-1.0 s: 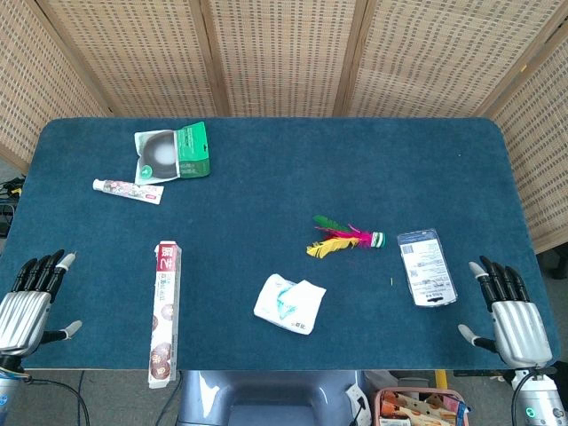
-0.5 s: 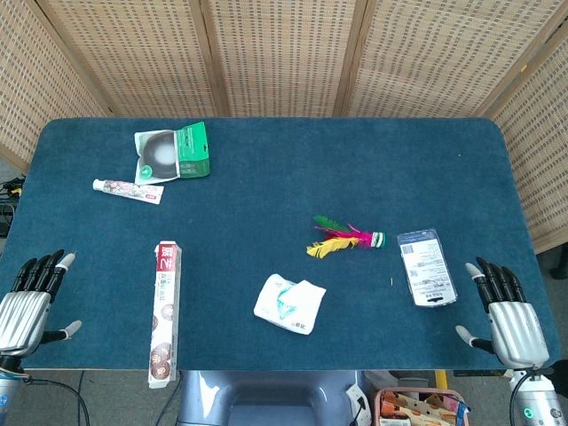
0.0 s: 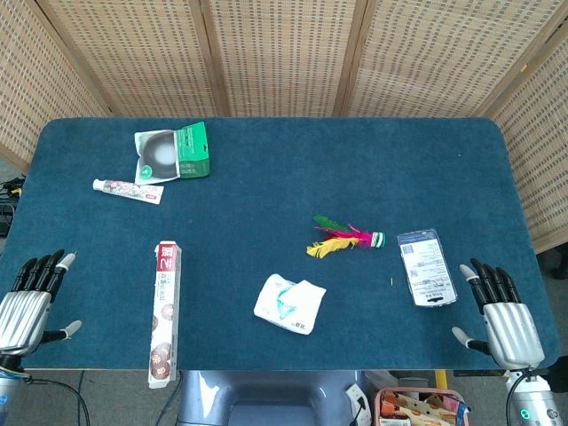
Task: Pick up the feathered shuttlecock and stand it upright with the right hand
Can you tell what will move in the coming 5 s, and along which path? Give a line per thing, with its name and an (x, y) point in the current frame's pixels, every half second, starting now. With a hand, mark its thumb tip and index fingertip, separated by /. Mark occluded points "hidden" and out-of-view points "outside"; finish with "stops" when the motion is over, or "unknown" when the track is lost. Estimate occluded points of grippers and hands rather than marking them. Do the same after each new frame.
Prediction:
feathered shuttlecock: (347, 238) (347, 238) (347, 238) (347, 238) (347, 238) (347, 238) (347, 238) (347, 238) (348, 238) (348, 235) (338, 223)
left hand: (81, 322)/(75, 255) (80, 321)/(74, 255) (79, 320)/(72, 253) (79, 319)/(70, 252) (76, 318)/(65, 250) stops
right hand: (453, 328)/(461, 265) (446, 332)/(451, 268) (409, 309)/(408, 247) (356, 267)/(350, 218) (326, 255)/(322, 217) (325, 245)/(321, 211) (324, 241)/(322, 216) (325, 235)/(323, 220) (328, 233)/(327, 221) (331, 230)/(329, 219) (332, 219)/(331, 208)

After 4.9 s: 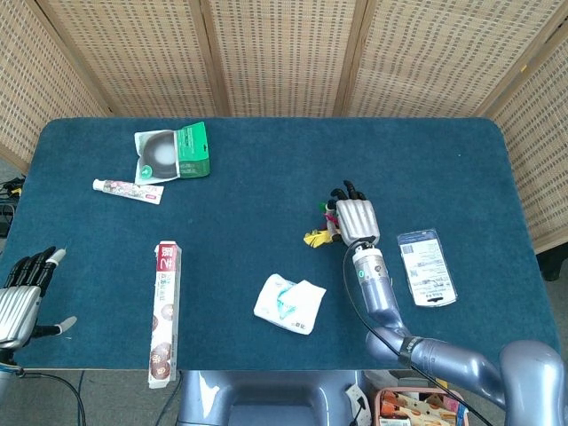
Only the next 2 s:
feathered shuttlecock: (340, 225) (332, 214) (336, 208) (340, 206) (342, 208)
right hand: (329, 222)/(328, 210) (345, 206)/(346, 197) (346, 211)/(348, 193) (350, 219)/(357, 182) (355, 225)/(367, 170)

